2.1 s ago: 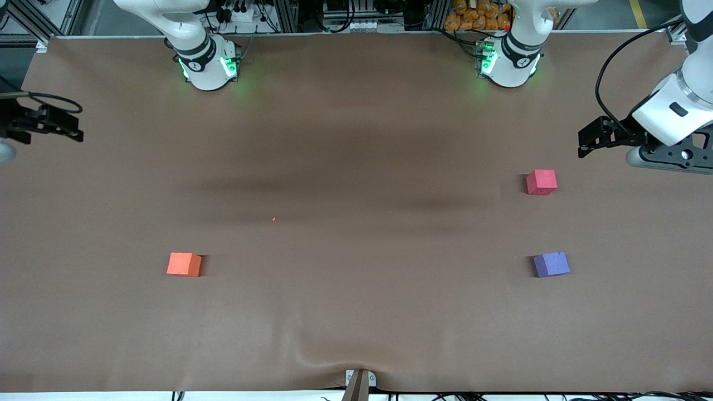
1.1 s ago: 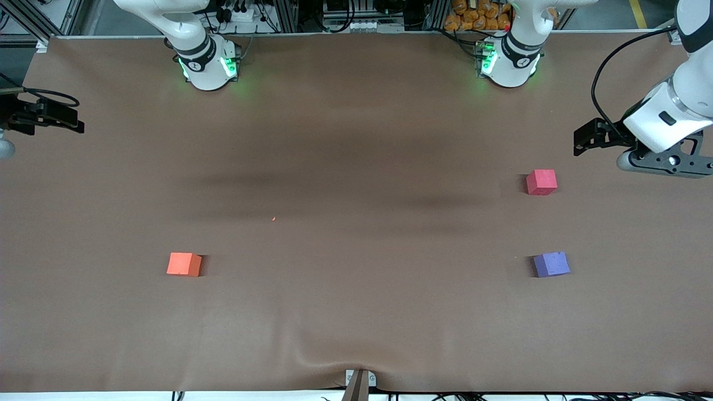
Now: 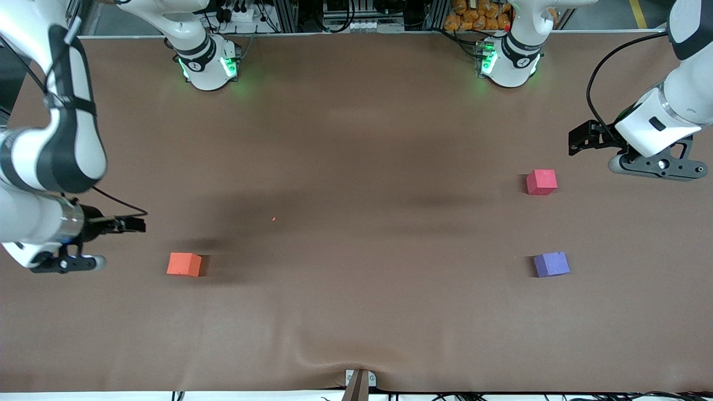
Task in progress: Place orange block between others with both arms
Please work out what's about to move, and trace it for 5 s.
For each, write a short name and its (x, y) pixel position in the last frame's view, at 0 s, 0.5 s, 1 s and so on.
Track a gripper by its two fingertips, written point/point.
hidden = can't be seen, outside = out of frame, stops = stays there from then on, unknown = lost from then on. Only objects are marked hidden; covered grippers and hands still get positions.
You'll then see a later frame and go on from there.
orange block: (184, 264) (184, 264) (184, 264) (184, 264) (192, 264) (216, 264) (243, 262) (308, 235) (333, 222) (343, 214) (351, 207)
robot's left gripper: (572, 152)/(616, 158) (571, 153)/(615, 158) (570, 153)/(615, 158) (570, 153)/(614, 158) (570, 153)/(614, 158) (571, 153)/(615, 159) (570, 153)/(614, 159) (567, 157)/(611, 162) (564, 159)/(607, 165) (536, 171)/(576, 178) (491, 189)/(527, 194)
robot's right gripper: (106, 229)/(142, 227) (134, 251)/(166, 250) (158, 265)/(187, 265) (169, 269)/(197, 268) (172, 269)/(199, 268) (180, 271)/(197, 270) (239, 266)/(257, 262) (308, 239)/(326, 237) (332, 221)/(349, 219) (341, 212)/(359, 210) (335, 217)/(365, 215)

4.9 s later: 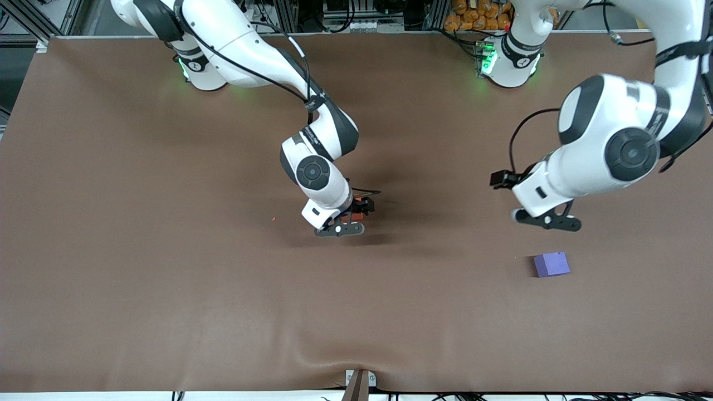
orange block: (351, 207) (351, 207) (351, 207) (351, 207) (351, 207) (351, 207) (353, 208) (354, 208) hidden hidden (498, 225)
robot's left gripper: (496, 187)/(532, 192) (452, 198)/(487, 201) (387, 188)/(420, 189) (352, 187)/(381, 186) (340, 190)/(369, 190) (336, 201)/(365, 201) (336, 208)/(362, 207) (341, 215)/(359, 212) (384, 229)/(402, 223) (439, 228)/(458, 223) (508, 229)/(527, 225)
robot's right gripper: (336, 215)/(365, 212) (273, 218)/(308, 217) (123, 191)/(161, 193) (35, 179)/(79, 183) (16, 174)/(61, 177) (28, 165)/(72, 168) (24, 167)/(71, 170) (32, 167)/(77, 170) (39, 165)/(84, 167) (46, 160)/(90, 161) (49, 158)/(92, 159)

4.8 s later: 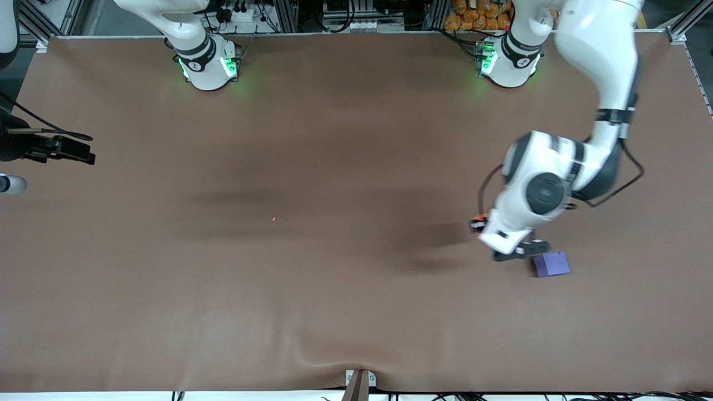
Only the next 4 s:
orange block: (490, 225) (507, 225) (524, 226) (541, 226) stops
robot's left gripper: (482, 229)/(502, 225) (521, 231)/(539, 227) (526, 230)/(544, 228) (533, 231)/(550, 228) (531, 229)/(555, 225) (548, 205)/(584, 201) (596, 181)/(638, 178) (611, 157)/(659, 155) (610, 154)/(657, 155)

